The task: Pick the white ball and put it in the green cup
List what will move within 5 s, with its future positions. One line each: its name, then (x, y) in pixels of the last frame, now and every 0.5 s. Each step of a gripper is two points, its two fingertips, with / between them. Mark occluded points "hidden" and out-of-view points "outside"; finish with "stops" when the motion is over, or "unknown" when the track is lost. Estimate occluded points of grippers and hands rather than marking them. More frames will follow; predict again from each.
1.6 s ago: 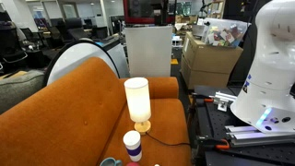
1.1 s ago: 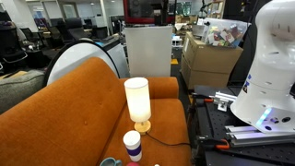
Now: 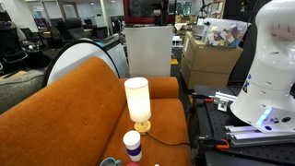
gripper: (163, 23)/(159, 25) (162, 26)/(158, 28) (157, 42)/(155, 48) (156, 42)/(155, 48) (141, 62)/(137, 70) (137, 67)/(133, 76) (136, 78)/(131, 87) (130, 106)/(124, 119) (130, 104)/(123, 118) (133, 115)/(126, 130) (136, 140)/(128, 159)

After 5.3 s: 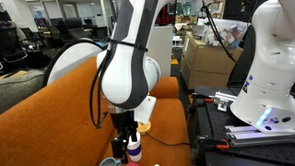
gripper: (134, 142)/(126, 161) (134, 143)/(126, 162) (131, 162)/outside (130, 164)/outside outside outside outside outside outside outside outside

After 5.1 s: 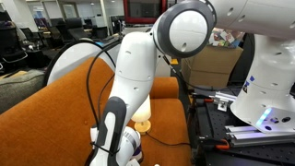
gripper: outside outside outside outside outside outside outside outside (105, 164)/outside (108, 157)/(101, 160) (109, 163)/outside

